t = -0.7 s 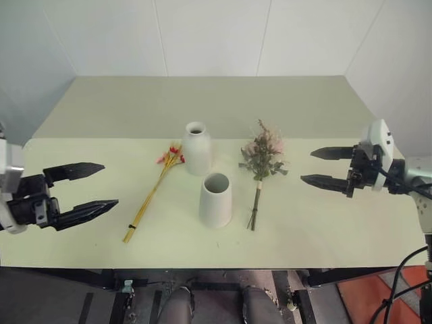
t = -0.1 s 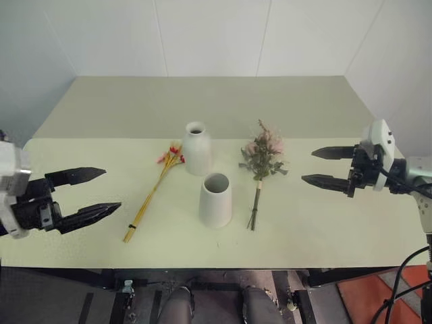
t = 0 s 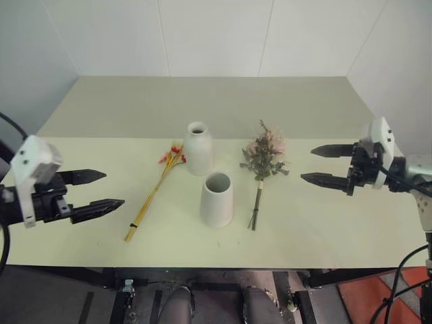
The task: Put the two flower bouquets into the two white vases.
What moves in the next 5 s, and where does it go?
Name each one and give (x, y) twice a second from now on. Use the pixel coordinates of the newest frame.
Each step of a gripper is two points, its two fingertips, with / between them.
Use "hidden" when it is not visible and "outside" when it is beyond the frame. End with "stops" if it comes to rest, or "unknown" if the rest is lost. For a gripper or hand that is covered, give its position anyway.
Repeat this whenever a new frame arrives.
yellow wheat bouquet with red flowers: (157, 186) (157, 186) (157, 186) (149, 184) (136, 106) (144, 37) (177, 23) (191, 37) (191, 57) (192, 78) (197, 85)
left gripper: (107, 176)/(125, 201) (139, 187)/(147, 196) (155, 189)/(157, 192) (147, 186)/(149, 189) (139, 122)/(140, 125) (151, 58)/(152, 61) (183, 37)/(185, 40) (188, 51)/(192, 57) (171, 77)/(181, 90) (155, 103)/(169, 123) (139, 140)/(144, 175)
right gripper: (311, 151)/(300, 176) (307, 147)/(297, 173) (304, 145)/(295, 172) (303, 144)/(295, 171) (303, 145)/(294, 171) (302, 146)/(292, 172) (303, 147)/(292, 173) (305, 148)/(294, 174) (307, 148)/(295, 174) (308, 148)/(297, 174) (295, 159)/(282, 180)

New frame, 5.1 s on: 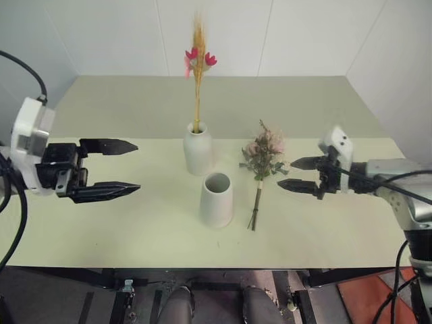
yellow wheat bouquet with red flowers: (198, 85) (197, 85) (188, 86) stops
pink rose bouquet: (261, 166) (261, 166) (254, 165) (253, 165) (276, 113) (287, 48) (263, 39) (229, 57) (215, 86) (196, 112) (181, 126)
left gripper: (138, 148)/(140, 186) (138, 147)/(138, 188) (142, 155)/(142, 196) (141, 157)/(142, 199) (145, 156)/(145, 197) (151, 153)/(149, 192) (153, 152)/(149, 191) (154, 153)/(148, 192) (149, 149)/(143, 189) (144, 147)/(139, 187) (144, 149)/(139, 189)
right gripper: (290, 164)/(277, 183) (258, 180)/(255, 186) (248, 182)/(246, 189) (255, 179)/(255, 184) (272, 141)/(272, 145) (269, 84)/(269, 87) (241, 79)/(239, 83) (207, 106)/(205, 110) (204, 134)/(201, 143) (220, 157)/(216, 176) (255, 165)/(253, 190)

